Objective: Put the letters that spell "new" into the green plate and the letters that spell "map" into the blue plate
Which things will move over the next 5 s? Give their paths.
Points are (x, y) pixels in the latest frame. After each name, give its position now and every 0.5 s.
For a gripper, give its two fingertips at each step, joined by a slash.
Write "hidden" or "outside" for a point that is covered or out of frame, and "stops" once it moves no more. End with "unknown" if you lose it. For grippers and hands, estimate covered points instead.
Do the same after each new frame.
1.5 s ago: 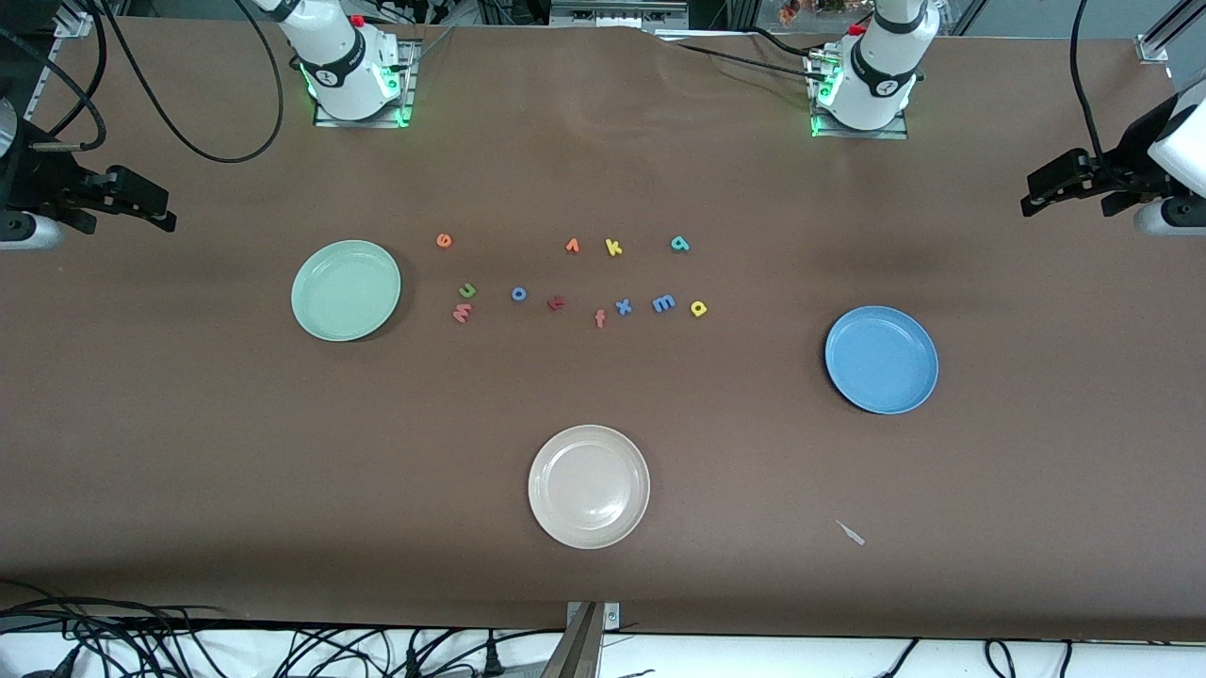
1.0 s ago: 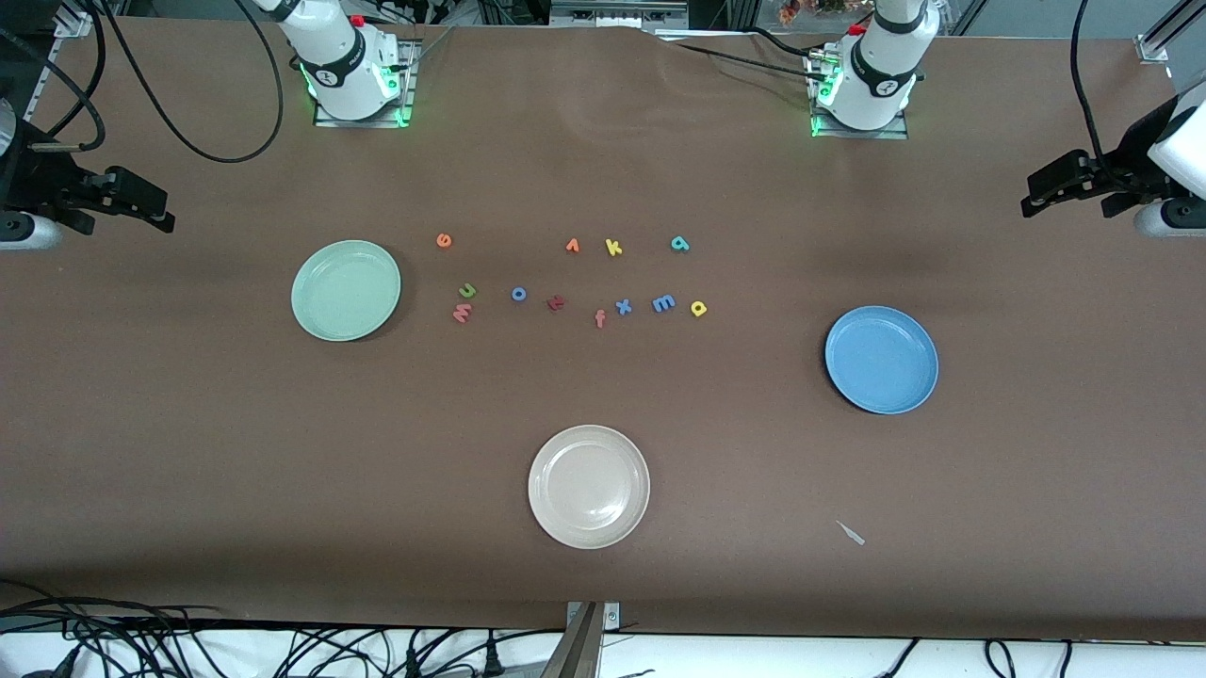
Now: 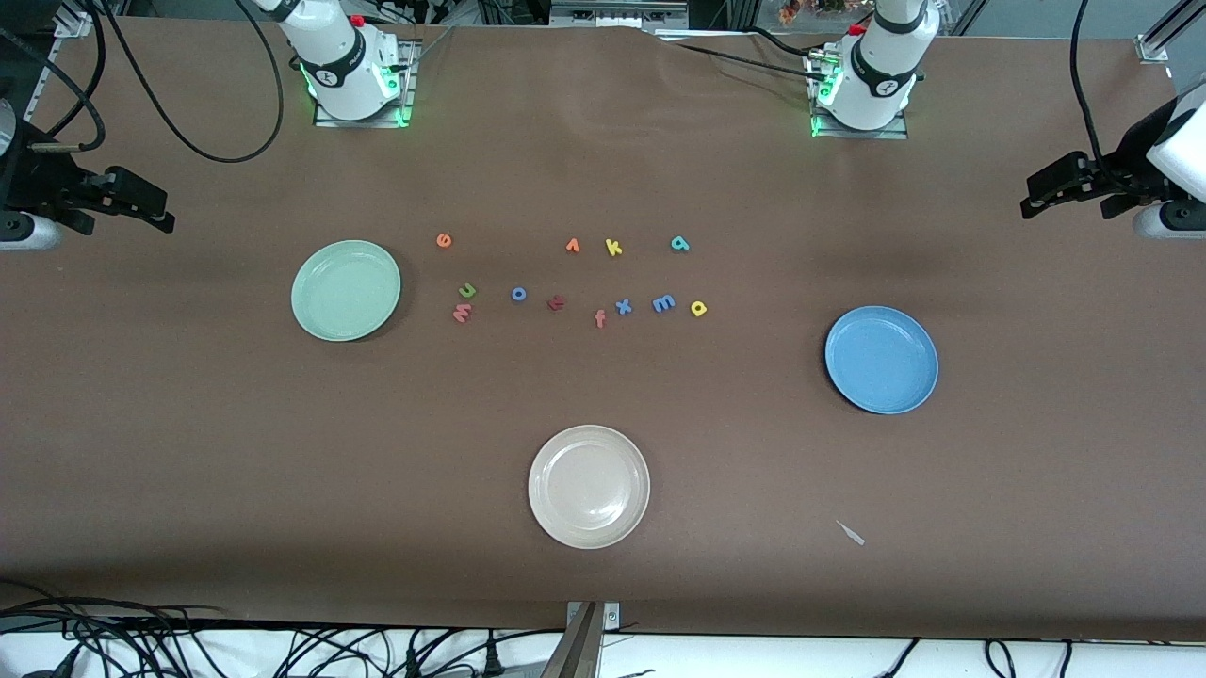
robot's left gripper: (1023, 211)/(1098, 211) (1024, 215)/(1098, 215) (1021, 222)/(1095, 222) (1022, 223)/(1096, 222) (1026, 224)/(1101, 223) (1026, 224)/(1101, 224) (1025, 225)/(1100, 224) (1024, 226)/(1098, 225) (1024, 226)/(1098, 226) (1010, 234)/(1083, 234) (887, 275)/(951, 282)

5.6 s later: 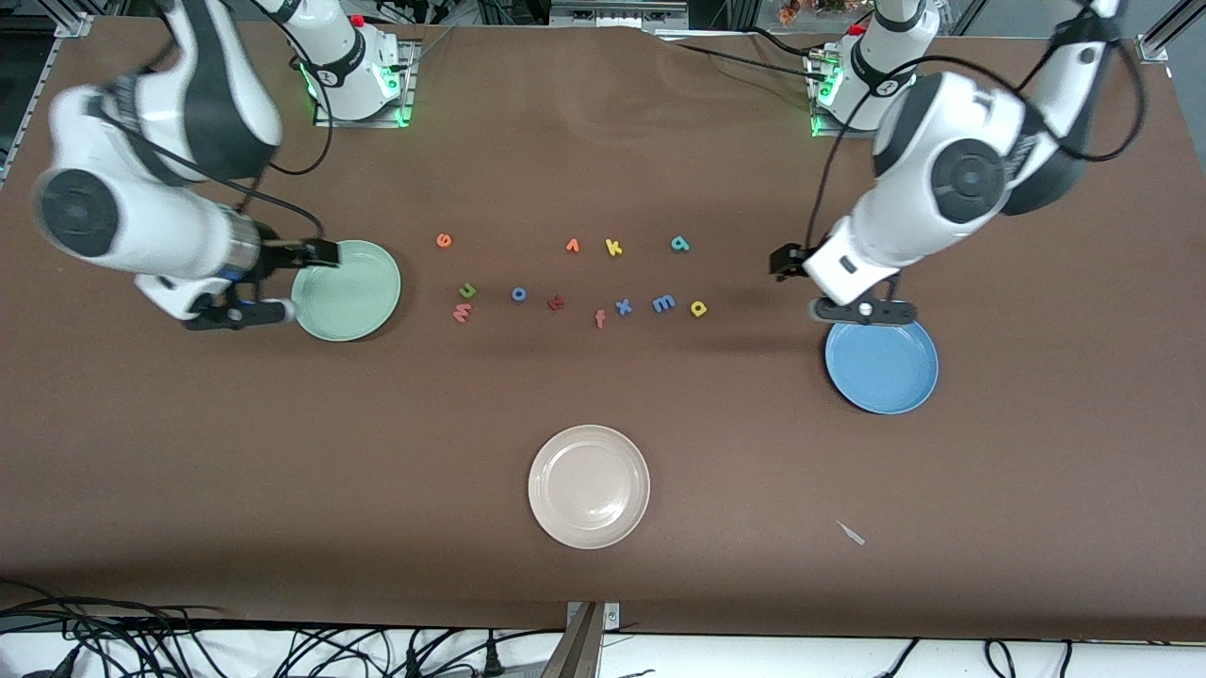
red letter w: (462, 313) (462, 313) (462, 313) (462, 313) hidden hidden (366, 311) stops
yellow letter a: (699, 307) (699, 307) hidden hidden hidden hidden hidden hidden hidden hidden (880, 348)
robot's left gripper: (781, 275)/(839, 280) (698, 304)/(748, 296) (680, 323)/(720, 301) (684, 324)/(713, 301) (684, 319)/(702, 304) (687, 317)/(697, 308) (728, 324)/(740, 317) (834, 340)/(850, 340) (886, 345)/(905, 350) (832, 343)/(882, 351) (733, 298)/(783, 294)
robot's right gripper: (270, 266)/(330, 260) (396, 296)/(446, 308) (443, 305)/(485, 320) (443, 310)/(478, 324) (447, 316)/(459, 321) (376, 312)/(390, 314) (339, 305)/(367, 308) (406, 284)/(452, 298) (429, 280)/(473, 281) (441, 286)/(478, 274) (448, 299)/(476, 284)

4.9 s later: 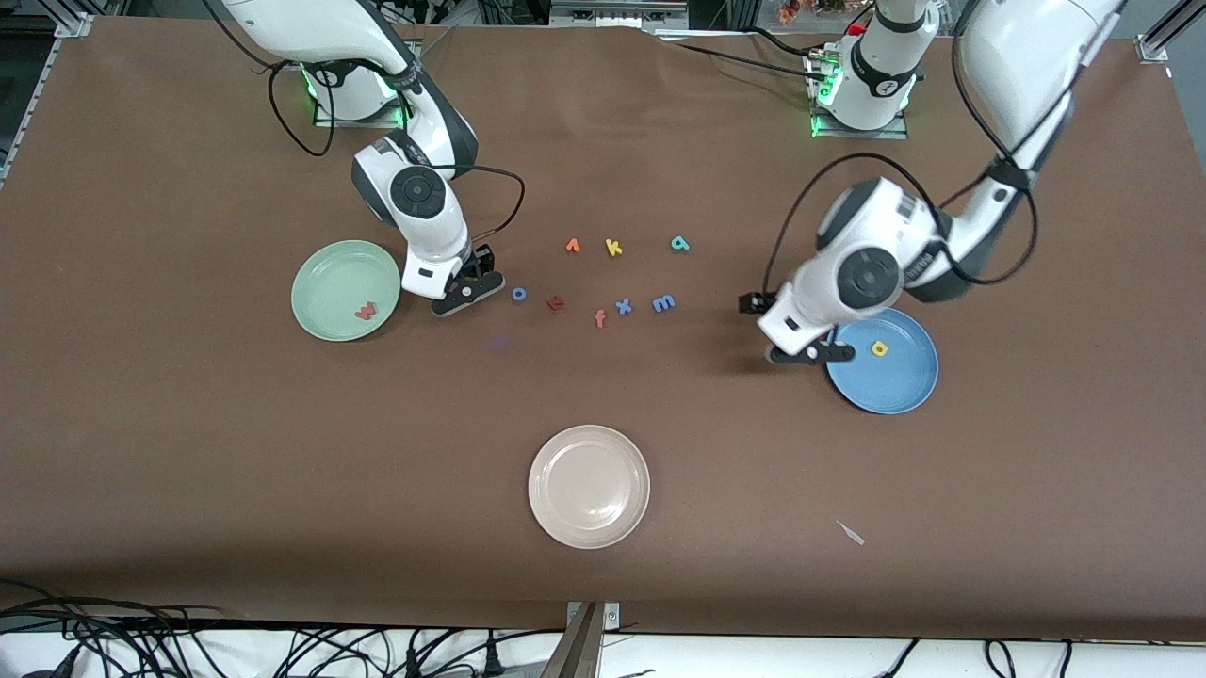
orange letter e: hidden hidden hidden (445, 239) (445, 239) (445, 239) (445, 239) (445, 239) (440, 239) hidden (371, 284)
robot's left gripper: (751, 307)/(802, 307) (686, 272)/(729, 254) (661, 257)/(697, 230) (662, 257)/(689, 234) (665, 255)/(680, 242) (669, 254)/(679, 245) (683, 271)/(694, 262) (749, 310)/(763, 303) (838, 333)/(854, 335) (870, 345)/(892, 351) (790, 350)/(842, 353)
robot's right gripper: (446, 297)/(477, 282) (459, 296)/(471, 290) (398, 300)/(410, 294) (321, 279)/(334, 274) (309, 273)/(348, 263) (382, 247)/(430, 248) (416, 236)/(457, 247) (429, 237)/(453, 244) (436, 241)/(449, 244) (389, 255)/(404, 257) (345, 269)/(375, 268)

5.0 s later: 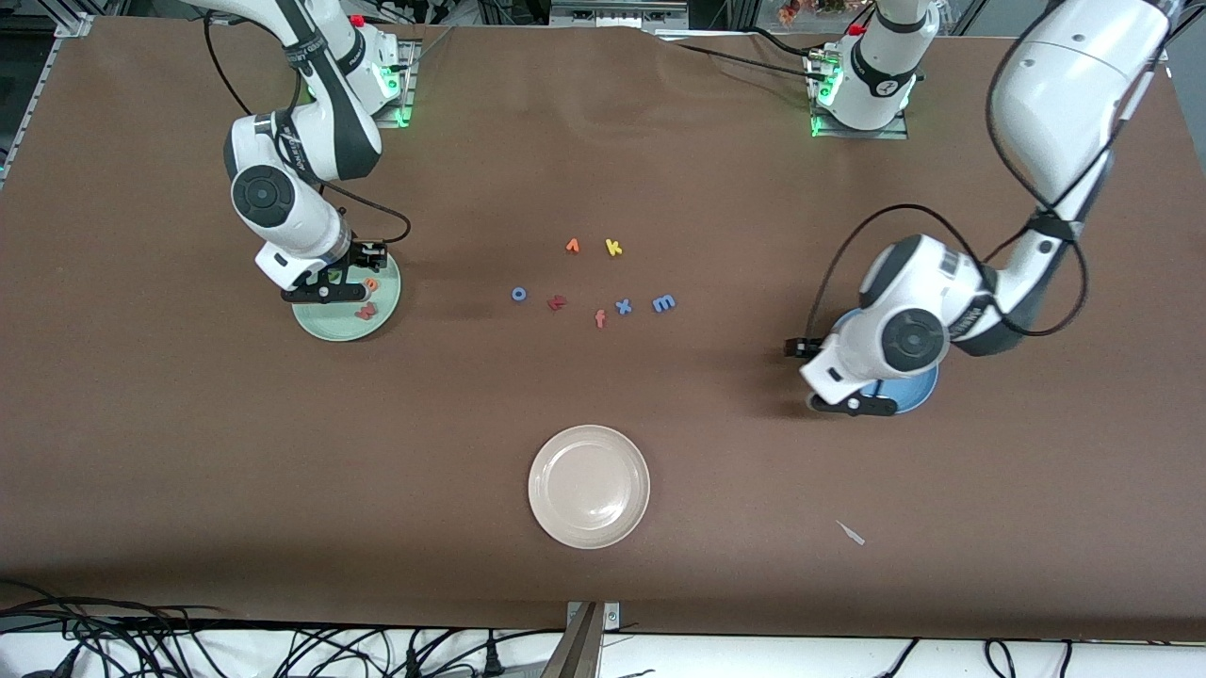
robot's left gripper: (797, 350)/(849, 354) (696, 335)/(745, 325) (647, 312)/(693, 300) (642, 307)/(684, 294) (645, 305)/(677, 295) (648, 306)/(674, 298) (652, 306)/(670, 300) (668, 312)/(687, 306) (765, 327)/(787, 325) (865, 334)/(887, 339) (886, 335)/(938, 348)
robot's right gripper: (346, 269)/(374, 268) (315, 273)/(370, 272) (217, 279)/(285, 283) (91, 243)/(165, 252) (84, 229)/(159, 229) stops

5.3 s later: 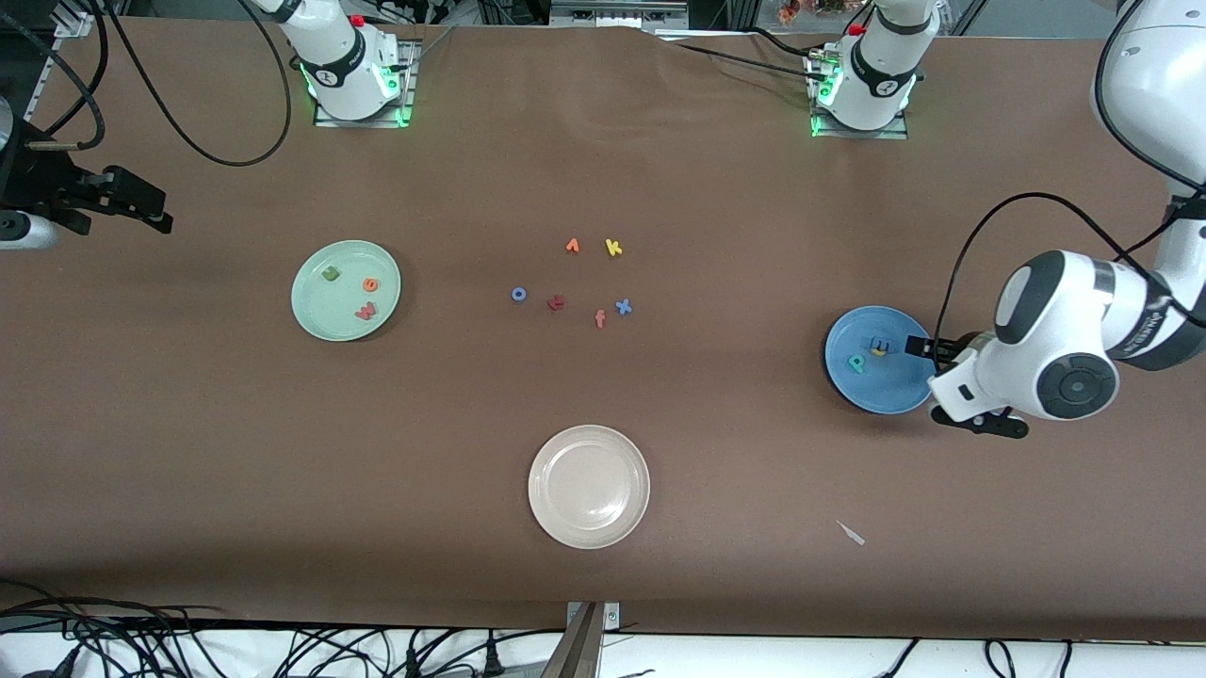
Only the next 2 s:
robot's left gripper: (918, 344)/(975, 354) (989, 353)/(1047, 347) (1052, 311)/(1119, 301) (1022, 260)/(1094, 255) unknown

